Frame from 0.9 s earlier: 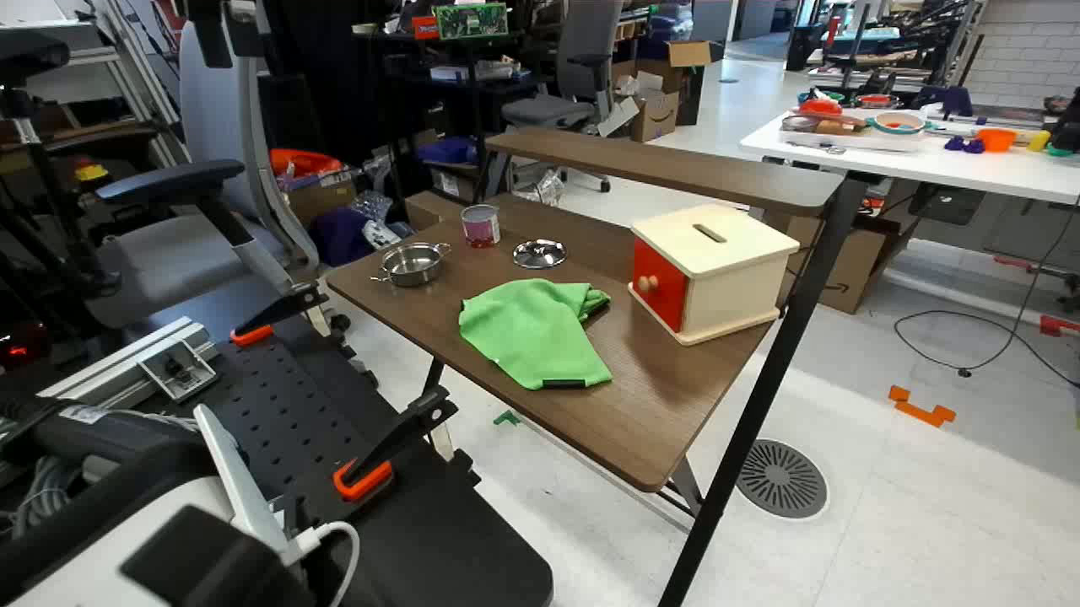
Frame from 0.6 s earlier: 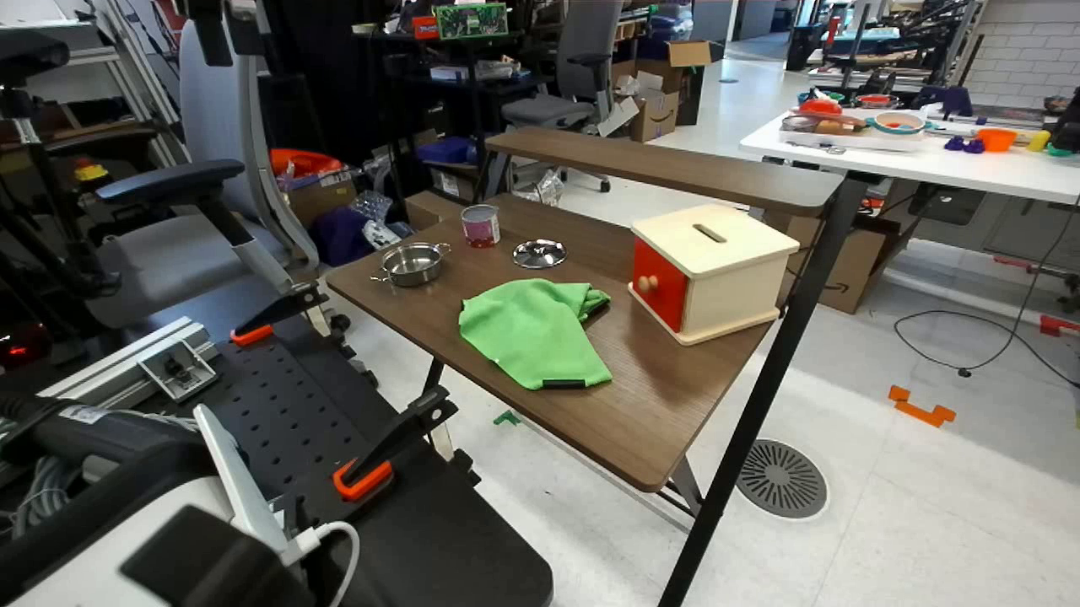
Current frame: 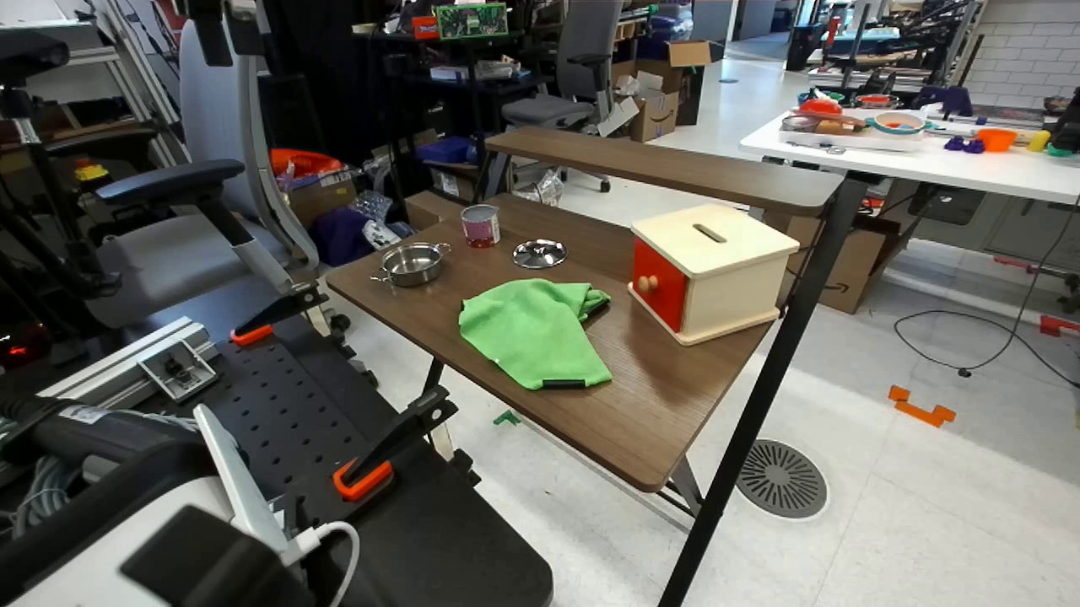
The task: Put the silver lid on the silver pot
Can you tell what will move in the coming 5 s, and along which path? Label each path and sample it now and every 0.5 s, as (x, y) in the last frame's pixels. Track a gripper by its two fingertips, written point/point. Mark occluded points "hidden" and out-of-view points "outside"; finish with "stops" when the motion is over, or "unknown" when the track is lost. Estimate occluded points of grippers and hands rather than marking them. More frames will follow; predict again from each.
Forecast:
silver lid: (538, 253) (538, 253) (538, 253) (538, 253) (538, 253) (538, 253) (538, 253) (539, 253) (539, 254) (529, 252) (488, 257)
gripper: (253, 52)/(226, 64) (271, 53)/(244, 55) (369, 77)/(344, 64) (479, 136)/(455, 120) (536, 192)/(513, 175) (551, 234)/(529, 216) (553, 260)/(531, 242) (552, 259)/(531, 243) (551, 254)/(542, 247) (543, 249)/(539, 245) (520, 223)/(514, 220)

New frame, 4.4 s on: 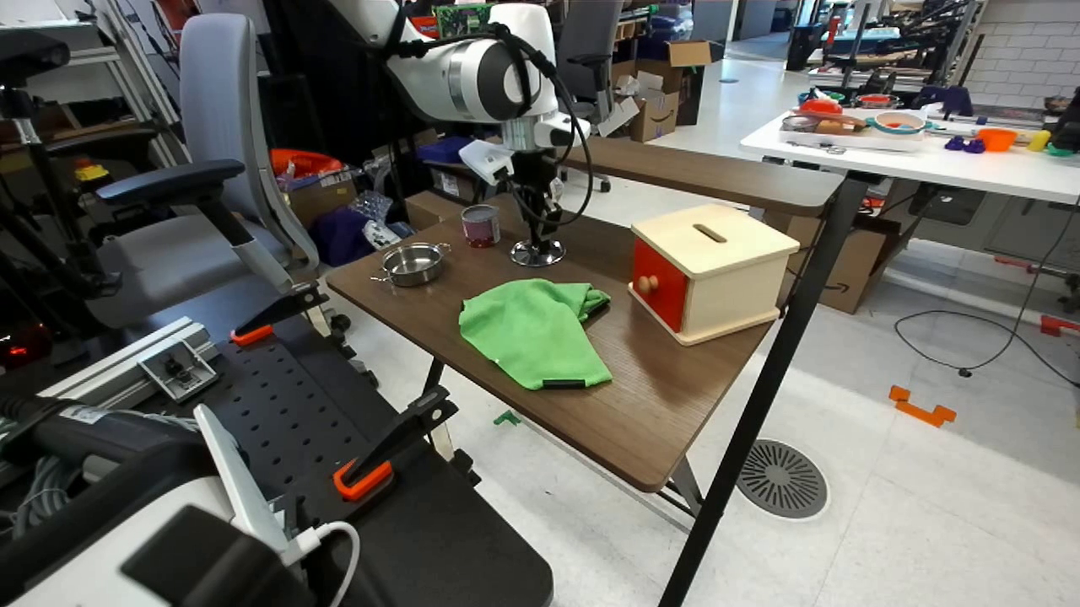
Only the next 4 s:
silver lid: (537, 251) (496, 256) (456, 262) (418, 266) (415, 262) stops
gripper: (545, 251)/(541, 247) (528, 228)/(523, 224) (472, 240)/(466, 238) (429, 270)/(422, 268) (417, 260)/(410, 258) (418, 252)/(411, 250) stops

